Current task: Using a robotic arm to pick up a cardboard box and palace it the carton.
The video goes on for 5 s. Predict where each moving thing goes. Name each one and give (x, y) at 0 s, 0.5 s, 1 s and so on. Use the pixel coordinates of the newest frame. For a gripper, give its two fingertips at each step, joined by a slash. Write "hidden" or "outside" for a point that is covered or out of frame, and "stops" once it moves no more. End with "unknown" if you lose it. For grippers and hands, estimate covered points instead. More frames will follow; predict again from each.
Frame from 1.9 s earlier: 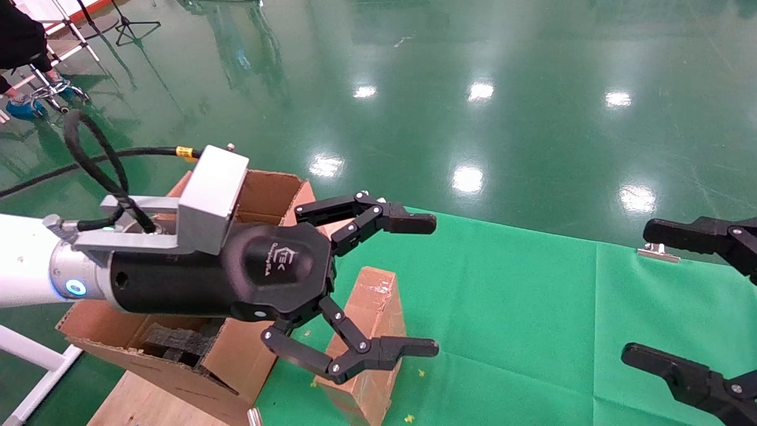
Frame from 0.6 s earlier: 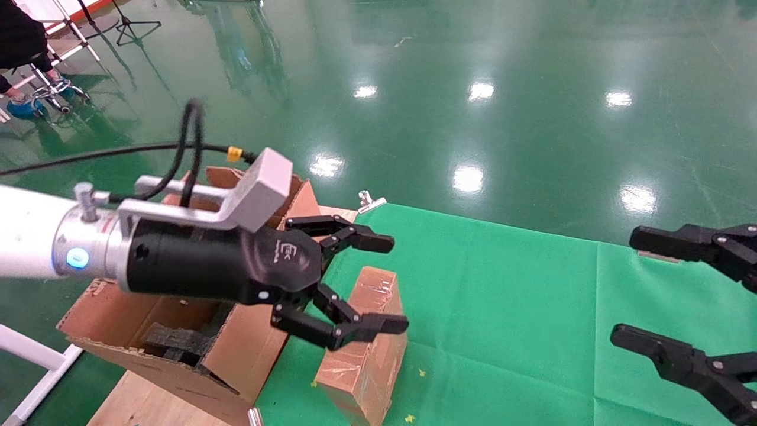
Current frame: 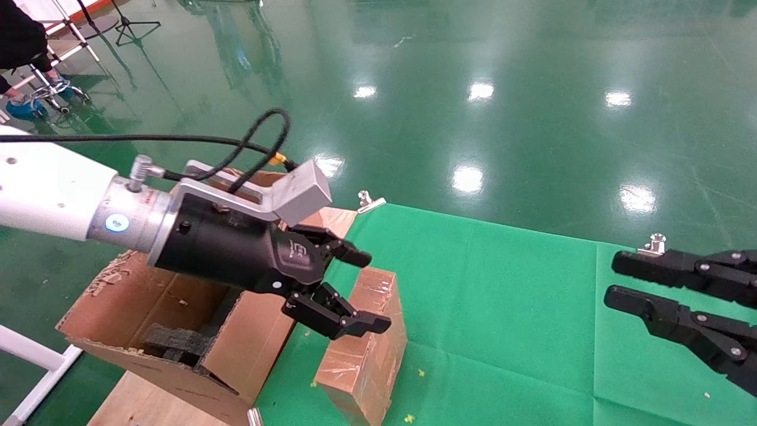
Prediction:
small taped cardboard box: (363, 346) (363, 346) (363, 346) (363, 346) (363, 346) (368, 320) (309, 206) (167, 144) (138, 212) (154, 256) (163, 270)
robot's left gripper: (376, 334)/(367, 280) (374, 342)/(352, 298) (366, 373)/(341, 329) (367, 378)/(342, 334) (366, 376)/(346, 341) (362, 338)/(352, 322) (286, 154)/(279, 149) (140, 150)/(133, 147) (118, 217)/(111, 215) (134, 252)/(128, 250) (148, 266)/(142, 264)
robot's right gripper: (721, 340)/(729, 300) (720, 323)/(722, 313) (721, 321)/(722, 315) (720, 324)/(723, 312) (722, 344)/(731, 297) (735, 378)/(753, 278) (748, 398)/outside stops

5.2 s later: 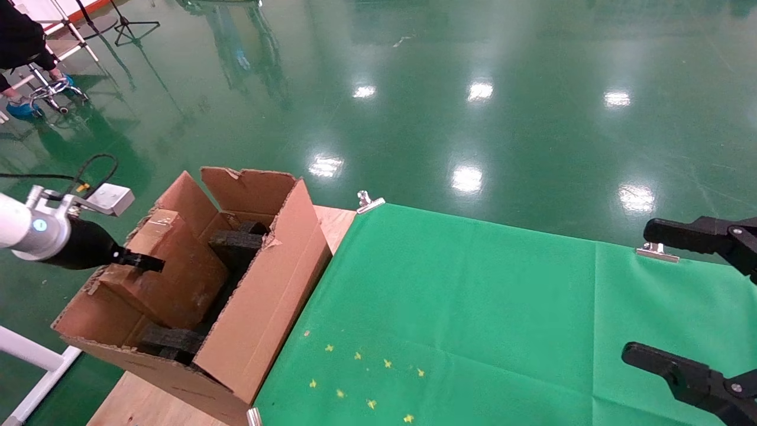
small taped cardboard box: (164, 272) (179, 281) (189, 290) (197, 299) (205, 309) stops
robot's left gripper: (152, 267)/(146, 265) (169, 280)/(164, 278) (180, 291)/(175, 290) (182, 295)/(176, 292) (182, 284)/(168, 279) (200, 243)/(172, 235) (253, 158)/(227, 162) (284, 129)/(271, 144) (321, 155)/(308, 154) (359, 198)/(350, 171) (389, 254)/(385, 197)

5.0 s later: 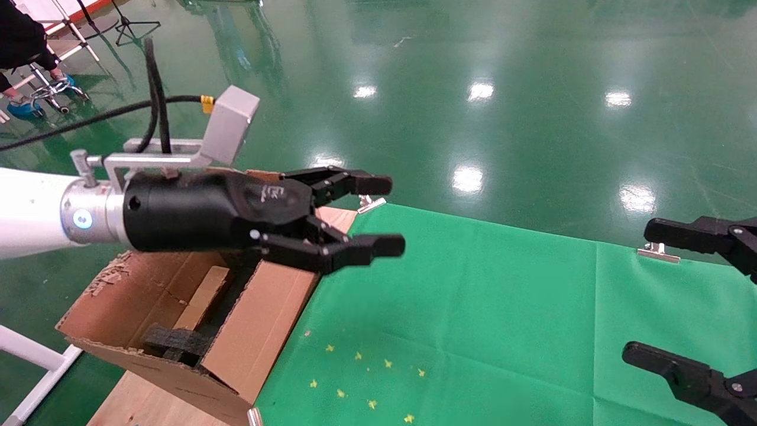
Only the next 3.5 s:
robot's left gripper: (389, 254)/(385, 197) (411, 330)/(414, 235) (417, 365)/(423, 254) (416, 357)/(422, 250) stops

